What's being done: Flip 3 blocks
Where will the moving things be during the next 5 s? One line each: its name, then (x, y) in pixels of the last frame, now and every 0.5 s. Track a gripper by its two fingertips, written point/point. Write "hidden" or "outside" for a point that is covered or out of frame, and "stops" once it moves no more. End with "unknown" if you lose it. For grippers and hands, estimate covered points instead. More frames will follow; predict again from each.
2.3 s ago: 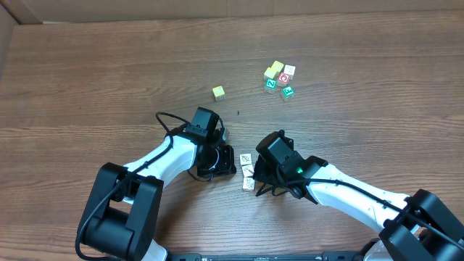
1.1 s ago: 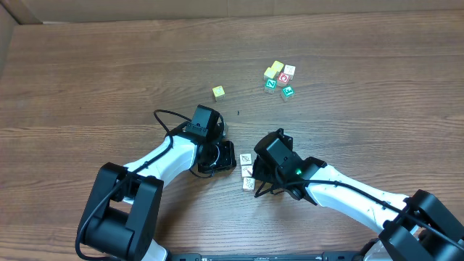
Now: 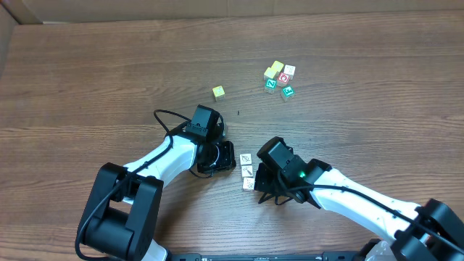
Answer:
robot's left gripper: (232, 165)/(232, 165) (232, 165)/(232, 165) (232, 165)/(232, 165) (232, 166)/(232, 166) (231, 159)/(232, 159) (233, 160)/(233, 160) (235, 161)/(235, 161) (237, 162)/(237, 162) (237, 161)/(237, 161) (216, 158)/(216, 157) (165, 138)/(199, 127)
robot's right gripper: (261, 183)/(261, 183) (259, 183)/(259, 183) (256, 180)/(257, 180) (260, 182)/(260, 182) (265, 164)/(266, 164) (267, 165)/(267, 165) (267, 165)/(267, 165) (267, 165)/(267, 165) (267, 165)/(267, 165) (276, 160)/(285, 161) (296, 129)/(330, 133)

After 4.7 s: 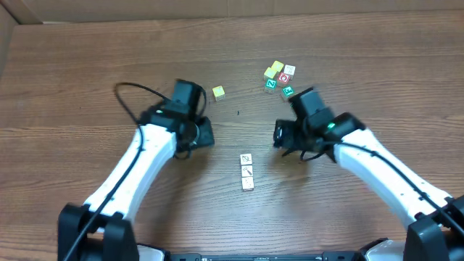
robot's left gripper: (187, 140)/(208, 134) (165, 138)/(198, 127) stops
robot's right gripper: (276, 135)/(306, 139) (298, 129)/(332, 132) (298, 129)/(332, 132) (301, 121)/(337, 125) (332, 111)/(372, 114) (403, 129)/(448, 138) (407, 153)/(451, 158) (400, 153)/(447, 140) (369, 142)/(407, 135) (339, 149)/(376, 144) (337, 151)/(378, 142)

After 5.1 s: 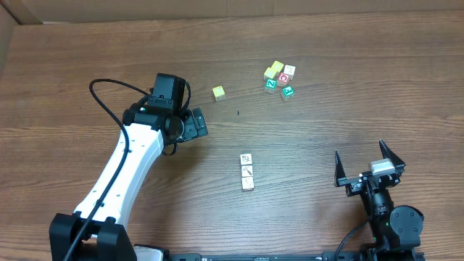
robot's left gripper: (165, 138)/(198, 127) (165, 138)/(198, 127) (165, 138)/(198, 127) (149, 125)/(187, 112) (114, 157)/(155, 146) (87, 214)/(127, 198) (67, 212)/(107, 200) (49, 175)/(106, 188) (114, 142)/(157, 147) (134, 156)/(169, 151) (133, 155)/(170, 151)

